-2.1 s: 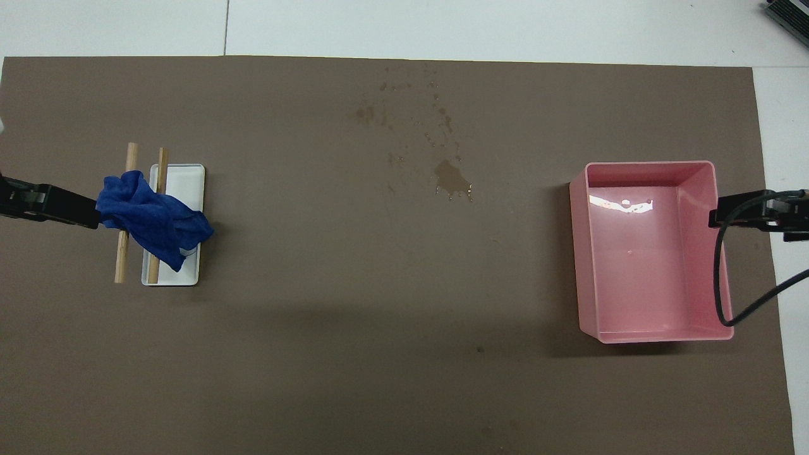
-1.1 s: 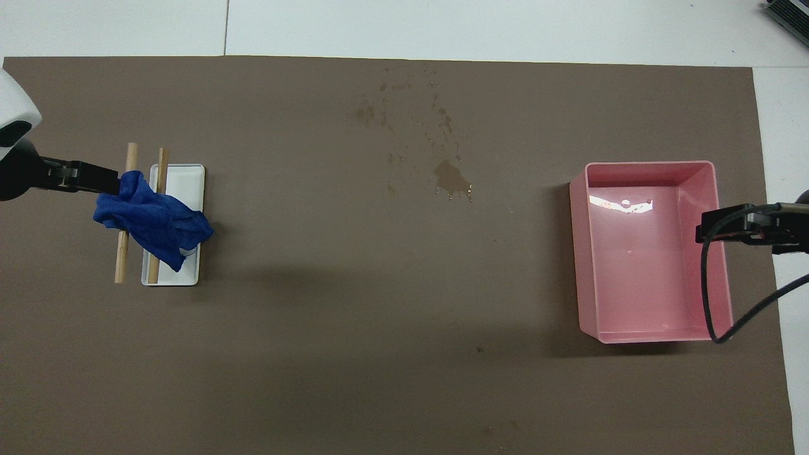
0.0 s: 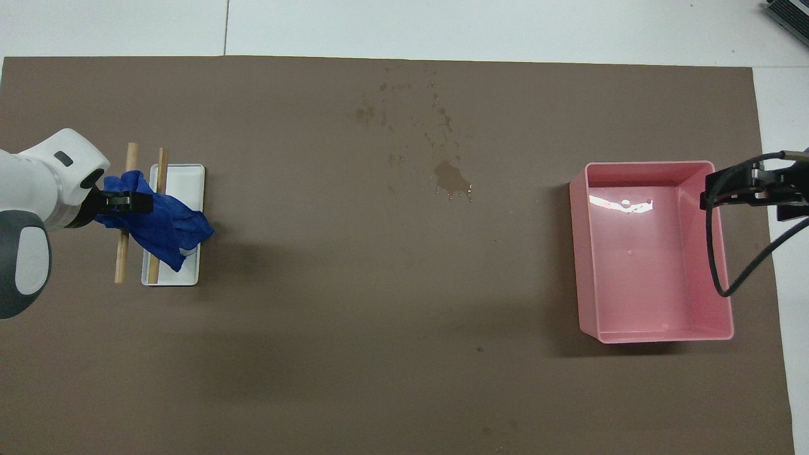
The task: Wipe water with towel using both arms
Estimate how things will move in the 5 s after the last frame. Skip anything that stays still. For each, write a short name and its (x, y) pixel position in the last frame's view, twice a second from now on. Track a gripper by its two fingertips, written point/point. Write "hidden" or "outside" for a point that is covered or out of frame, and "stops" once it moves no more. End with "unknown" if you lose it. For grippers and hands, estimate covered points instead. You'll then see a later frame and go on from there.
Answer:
blue towel: (153, 220) (157, 220) (146, 217) (171, 207) (228, 194) (293, 181) (332, 156) (366, 150) (375, 171) (375, 188) (374, 189)
robot's left gripper: (145, 206)/(90, 208) (136, 209)/(109, 211) (112, 203)/(99, 204) (127, 197)/(117, 204) (191, 184)/(187, 196) (259, 168)/(258, 181) (290, 145)/(292, 159) (335, 140)/(339, 153) (343, 158)/(346, 172) (350, 184)/(352, 199) (352, 184)/(354, 199)
robot's right gripper: (778, 212)/(705, 201) (780, 212)/(707, 201) (777, 214)/(704, 204) (777, 212)/(704, 202) (773, 212)/(700, 202) (742, 214)/(671, 200) (607, 226)/(558, 176) (454, 242)/(443, 168) (392, 231)/(398, 159) (389, 212)/(399, 141) (388, 199)/(400, 130)

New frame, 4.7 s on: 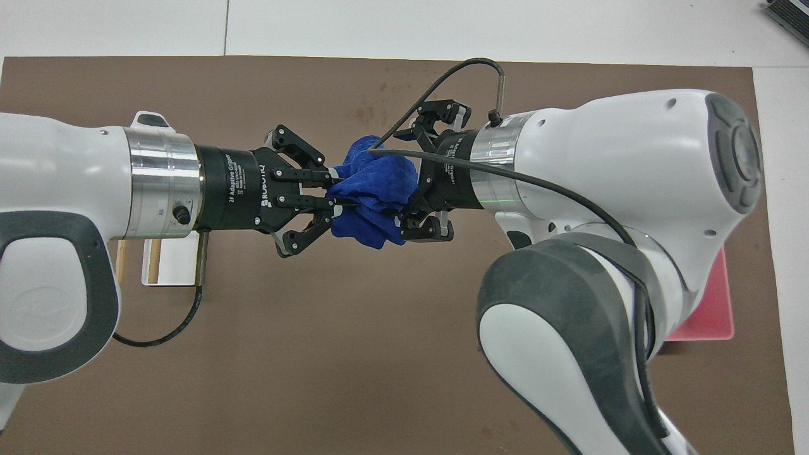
blue towel: (374, 191) (373, 187) (373, 185) (379, 184) (415, 169) (443, 149) (451, 125) (451, 133) (452, 150) (460, 181) (471, 219)
robot's left gripper: (349, 185)/(352, 199) (358, 173)/(360, 188) (363, 168)/(366, 182) (364, 168)/(367, 183) (355, 149)/(368, 203) (307, 132)/(303, 204) (225, 163)/(177, 202) (154, 209)/(84, 212) (125, 225)/(54, 220) (121, 227)/(51, 223) (118, 225)/(49, 222)
robot's right gripper: (389, 209)/(399, 139) (379, 201)/(390, 134) (367, 191)/(368, 166) (374, 181)/(374, 172) (420, 161)/(419, 153) (445, 137)/(443, 129) (449, 121)/(445, 117) (444, 128)/(440, 125) (439, 159)/(435, 156) (447, 181)/(443, 177) (458, 231)/(457, 230)

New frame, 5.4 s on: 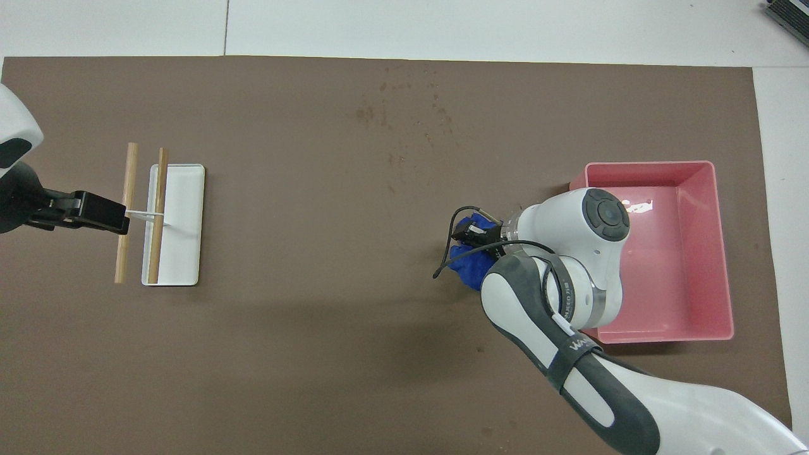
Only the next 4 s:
blue towel: (478, 250) (548, 249) (618, 247) (641, 270) (628, 289) stops
robot's right gripper: (471, 255)/(470, 254) (513, 255)/(511, 253) (610, 247)/(609, 246) (638, 266)/(637, 266) (643, 292)/(620, 277) (694, 266)/(643, 248) (758, 231)/(687, 220) (803, 216)/(731, 203) (790, 224)/(719, 213)

